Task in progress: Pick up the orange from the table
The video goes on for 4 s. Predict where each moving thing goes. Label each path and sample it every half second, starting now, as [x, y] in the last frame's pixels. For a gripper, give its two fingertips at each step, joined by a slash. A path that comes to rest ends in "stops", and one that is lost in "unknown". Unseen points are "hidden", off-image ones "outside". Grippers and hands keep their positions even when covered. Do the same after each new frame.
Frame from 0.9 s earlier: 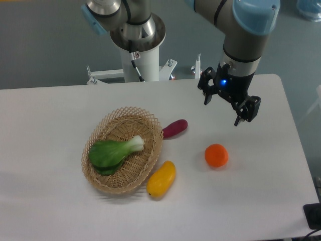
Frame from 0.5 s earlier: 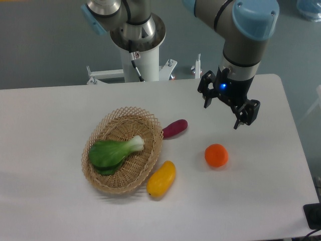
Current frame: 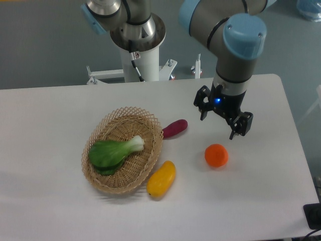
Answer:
orange: [216, 156] [216, 156] [216, 156] [216, 156] [216, 156] [217, 156] [219, 157] [224, 154] [217, 145]
gripper: [231, 136]/[204, 119] [229, 152]/[205, 136] [228, 157]/[205, 142] [228, 157]/[205, 143] [227, 160]/[205, 146] [229, 162]/[207, 149] [227, 162]/[211, 152] [238, 161]/[220, 152] [225, 153]/[206, 140]

